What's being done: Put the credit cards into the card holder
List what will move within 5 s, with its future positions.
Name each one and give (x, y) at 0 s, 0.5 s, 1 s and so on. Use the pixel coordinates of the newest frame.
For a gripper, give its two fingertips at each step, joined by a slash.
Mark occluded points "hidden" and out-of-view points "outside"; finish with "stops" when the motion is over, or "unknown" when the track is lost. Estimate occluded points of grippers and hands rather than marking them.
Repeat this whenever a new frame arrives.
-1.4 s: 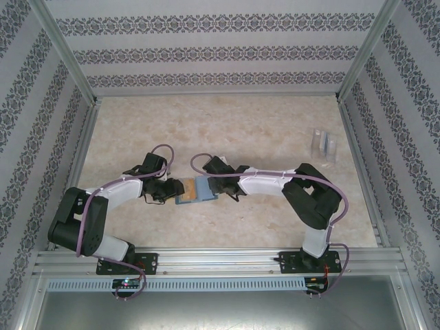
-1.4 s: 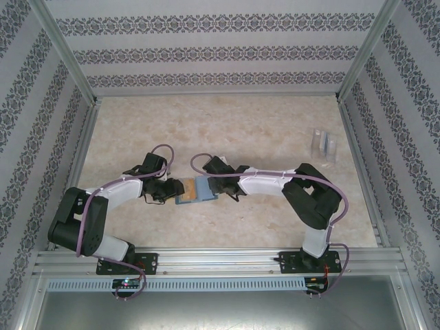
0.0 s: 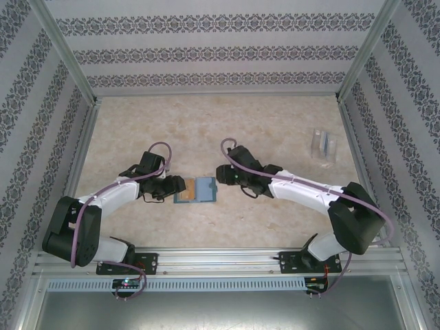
robot's left gripper: (173, 193)/(184, 188) (173, 193)/(184, 188) (172, 193)/(183, 189) (175, 192)/(182, 189) (175, 192)/(181, 189) (165, 190)/(173, 185) (164, 187)/(173, 181) (165, 187)/(174, 181) (167, 187)/(176, 180) (159, 182)/(168, 173) (160, 181)/(173, 172)
robot's right gripper: (219, 173)/(229, 173) (202, 199)/(213, 198) (199, 196)/(209, 195) (193, 193)/(204, 193) (185, 187)/(194, 188) (176, 183)/(183, 184) (183, 181)/(193, 181) (201, 191)/(212, 192) (184, 187)/(193, 187) (171, 188)/(178, 188) (198, 168)/(207, 169)

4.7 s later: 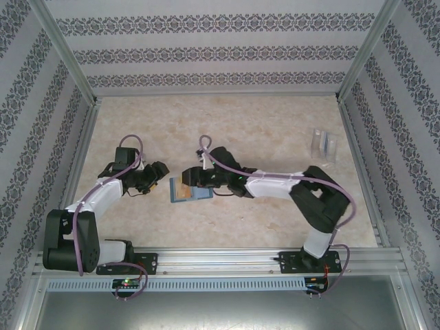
robot's left gripper: (157, 183)/(168, 173) (160, 180)/(173, 171) (160, 183)/(173, 173) (158, 185)/(175, 173) (158, 185)/(175, 173) (160, 189)/(175, 178) (161, 190)/(169, 185) (161, 192)/(169, 185) (167, 186)/(179, 181) stops
robot's right gripper: (181, 178)/(187, 179) (206, 178)/(215, 180) (197, 188)/(206, 189) (184, 189)/(193, 190) (173, 190)/(181, 189) (170, 191)/(178, 190) (170, 193)/(177, 191) (208, 154)/(218, 153) (234, 164)/(245, 165) (286, 145)/(298, 151) (314, 139)/(327, 145)

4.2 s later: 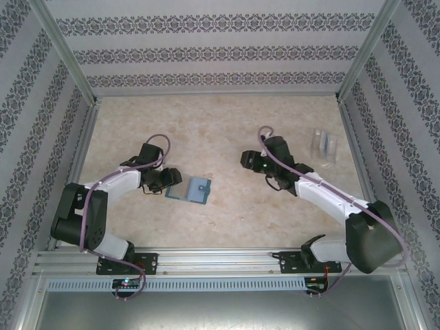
orange credit card: (323, 142) (323, 142) (323, 142) (323, 142) (323, 142) (325, 143) (327, 143) (329, 142) hidden (265, 149) (242, 162)
clear plastic card stand: (324, 146) (324, 146) (324, 146) (324, 146) (324, 147) (326, 149) (329, 150) (332, 151) stops
robot's right gripper: (244, 157)/(255, 160) (296, 143)/(307, 150) (321, 139)/(335, 145) (319, 142)/(335, 146) (323, 141)/(338, 144) (328, 141)/(341, 144) (331, 141)/(340, 143) (335, 142)/(335, 142) (335, 127)/(335, 127) (284, 139)/(285, 140) (220, 175)/(221, 175)

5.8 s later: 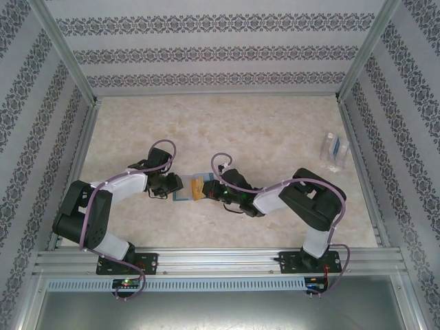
orange credit card: (198, 188) (194, 187) (190, 185) (187, 184) stops
robot's right gripper: (203, 187)/(203, 187) (200, 185)/(201, 185) (195, 185)/(195, 185) (192, 184)/(192, 185) (193, 185)/(196, 186) (192, 185)/(192, 185) (189, 185)/(189, 185) (186, 185)/(188, 186) (191, 181)/(196, 180) (199, 176)/(212, 170) (204, 181)/(216, 173)

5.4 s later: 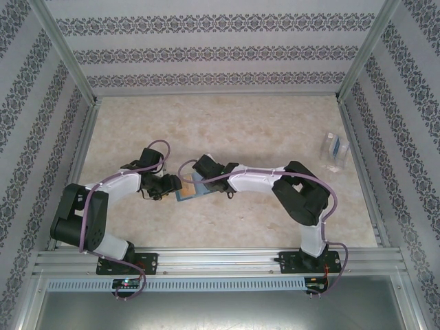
teal card holder: (195, 185) (194, 184) (192, 183) (190, 184) (184, 189) (179, 192) (179, 191) (178, 191) (176, 189) (178, 188) (179, 188)
robot's left gripper: (169, 194)/(180, 189) (169, 194)/(180, 189) (170, 193)/(181, 188) (175, 186)/(184, 182) (179, 181)/(187, 177) (180, 185)/(188, 181) (179, 184)/(187, 180) (176, 184)/(183, 180) (165, 187)/(167, 186) (166, 195)/(170, 193) (169, 194)/(172, 192)
robot's right gripper: (212, 180)/(220, 174) (216, 173)/(218, 171) (214, 178)/(215, 178) (206, 181)/(206, 181) (198, 185)/(199, 185) (198, 185)/(203, 184) (195, 180)/(200, 181) (194, 179)/(195, 179) (187, 180)/(187, 181) (181, 185)/(181, 185) (181, 186)/(181, 186)

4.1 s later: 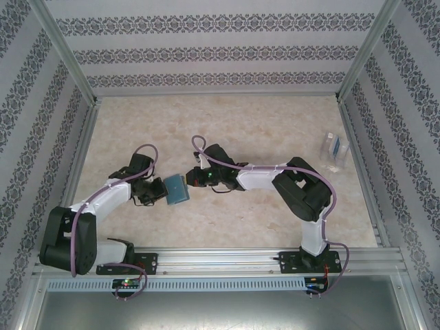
robot's left gripper: (163, 195)/(166, 194) (168, 194)/(171, 192) (169, 193)/(172, 192) (169, 193)/(172, 191) (169, 193)/(172, 191) (169, 193)/(172, 191) (169, 193)/(172, 191) (167, 187)/(172, 185) (150, 174)/(164, 169) (129, 173)/(154, 170) (130, 171)/(155, 174)
robot's right gripper: (186, 181)/(186, 181) (180, 185)/(181, 185) (181, 186)/(182, 186) (181, 186)/(182, 186) (180, 185)/(180, 185) (180, 185)/(180, 185) (180, 186)/(180, 186) (182, 184)/(186, 183) (212, 160)/(227, 157) (275, 156)/(302, 155) (286, 168)/(311, 168)

